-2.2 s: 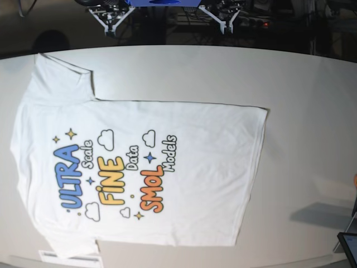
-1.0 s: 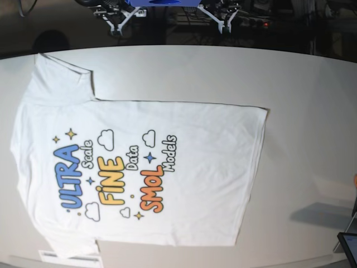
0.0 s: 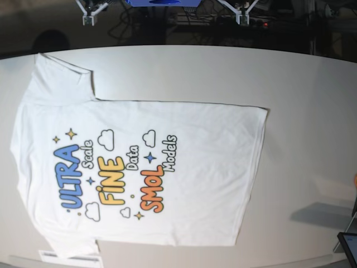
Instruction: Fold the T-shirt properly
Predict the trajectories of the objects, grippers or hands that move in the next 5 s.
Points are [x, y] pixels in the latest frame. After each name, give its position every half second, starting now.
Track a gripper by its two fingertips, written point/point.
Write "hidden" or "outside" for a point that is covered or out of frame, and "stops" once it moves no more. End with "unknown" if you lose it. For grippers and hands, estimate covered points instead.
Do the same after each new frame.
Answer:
robot's left gripper: [231, 7]/[231, 7] [236, 14]/[236, 14] [238, 12]/[238, 12] [242, 21]/[242, 21] [249, 38]/[249, 38] [244, 12]/[244, 12] [236, 1]/[235, 1] [233, 0]/[231, 0] [233, 0]/[231, 0] [238, 5]/[229, 5] outside
robot's right gripper: [107, 8]/[107, 8] [101, 13]/[101, 13] [91, 13]/[91, 13] [79, 13]/[79, 13] [41, 21]/[41, 21] [91, 0]/outside outside outside [109, 0]/outside [110, 0]/outside outside

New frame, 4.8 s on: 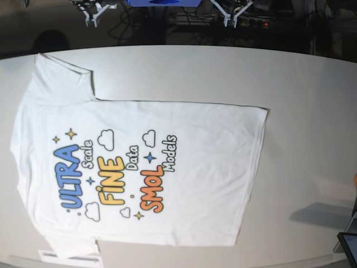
robot's left gripper: [228, 5]/[219, 3] [225, 1]/[219, 0] [227, 0]/outside outside [264, 13]/[264, 13] [289, 44]/[289, 44] [293, 75]/[293, 75] [292, 81]/[292, 81] [292, 82]/[292, 82] [291, 76]/[291, 76] [291, 79]/[291, 79]
robot's right gripper: [115, 2]/[98, 1] outside outside outside [68, 0]/[68, 0] [24, 20]/[23, 19] [31, 56]/[30, 56] [19, 62]/[7, 61] [33, 79]/[13, 78] [44, 72]/[27, 70] [51, 68]/[35, 65]

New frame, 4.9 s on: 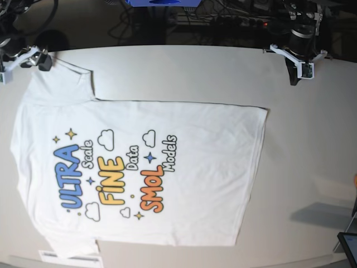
white printed T-shirt: [131, 166] [131, 166] [131, 166] [131, 166] [131, 166] [131, 166] [137, 160] [145, 152] [147, 154] [146, 164] [148, 167]
robot's left gripper: [291, 80]/[291, 80] [291, 79]/[291, 79] [293, 87]/[281, 88] [276, 100]/[266, 103] [271, 105]/[261, 109] [263, 115]/[253, 119] [251, 112]/[250, 112] [275, 98]/[275, 98] [276, 101]/[275, 101] [282, 124]/[282, 124] [279, 124]/[279, 124]
robot's right gripper: [51, 69]/[34, 66] [60, 72]/[43, 71] [51, 70]/[50, 70] [51, 70]/[50, 70] [51, 70]/[50, 70] [51, 70]/[50, 70] [51, 72]/[50, 72] [42, 68]/[41, 69] [25, 91]/[24, 91] [29, 113]/[27, 113] [35, 132]/[34, 133]

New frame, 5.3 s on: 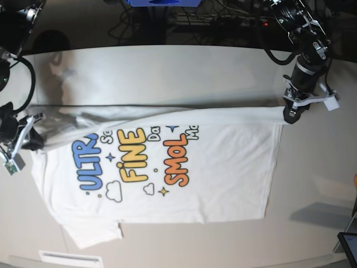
white printed T-shirt: [149, 165] [157, 166] [155, 167] [154, 168] [153, 170] [155, 174] [155, 175] [155, 175] [155, 175] [160, 173] [149, 162]
robot's left gripper: [283, 120]/[283, 121] [292, 115]/[292, 115] [289, 124]/[289, 125] [284, 139]/[284, 139] [278, 153]/[278, 153] [285, 177]/[285, 177] [297, 184]/[297, 186] [294, 172]/[294, 172] [289, 156]/[289, 156] [274, 145]/[274, 145] [265, 125]/[265, 125]
robot's right gripper: [44, 144]/[42, 145] [51, 145]/[50, 146] [55, 145]/[54, 145] [51, 149]/[50, 150] [54, 152]/[53, 153] [55, 168]/[45, 170] [50, 163]/[39, 167] [46, 140]/[43, 142] [78, 120]/[77, 121] [81, 121]/[80, 121] [69, 110]/[68, 110]

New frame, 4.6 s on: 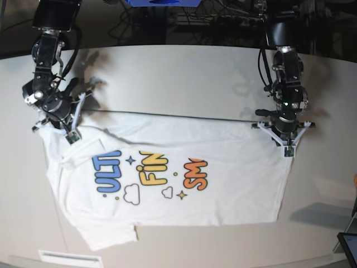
white printed T-shirt: [162, 172] [146, 160] [135, 150] [133, 146] [134, 143] [136, 135] [134, 124] stops
robot's left gripper: [274, 139]/[274, 139] [258, 123]/[258, 123] [265, 107]/[264, 107] [273, 114]/[273, 114] [258, 109]/[258, 109] [264, 83]/[263, 83] [272, 76]/[271, 76] [277, 90]/[276, 90] [280, 104]/[280, 104] [278, 108]/[278, 108] [278, 107]/[278, 107]
robot's right gripper: [78, 120]/[77, 120] [62, 107]/[61, 107] [46, 90]/[45, 91] [45, 88]/[45, 88] [45, 88]/[44, 89] [45, 82]/[44, 82] [42, 71]/[41, 71] [37, 86]/[36, 86] [52, 82]/[47, 85] [64, 68]/[51, 78] [66, 77]/[52, 87]

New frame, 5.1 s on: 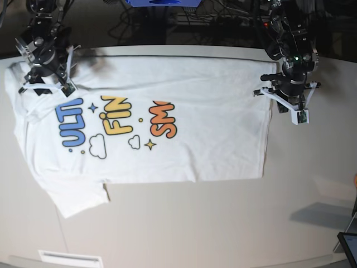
robot's left gripper: [278, 107]/[278, 107] [278, 106]/[278, 106] [282, 107]/[282, 107] [283, 106]/[283, 106] [284, 108]/[284, 108] [304, 146]/[288, 148] [316, 151]/[301, 154] [316, 153]/[301, 156] [313, 150]/[298, 152] [315, 147]/[300, 148] [314, 147]/[299, 148]
robot's right gripper: [67, 80]/[53, 90] [60, 81]/[54, 86] [69, 88]/[66, 90] [65, 108]/[62, 110] [65, 147]/[62, 150] [36, 159]/[16, 169] [59, 183]/[41, 192] [52, 184]/[33, 189] [58, 175]/[40, 179] [51, 180]/[33, 185] [44, 174]/[26, 178]

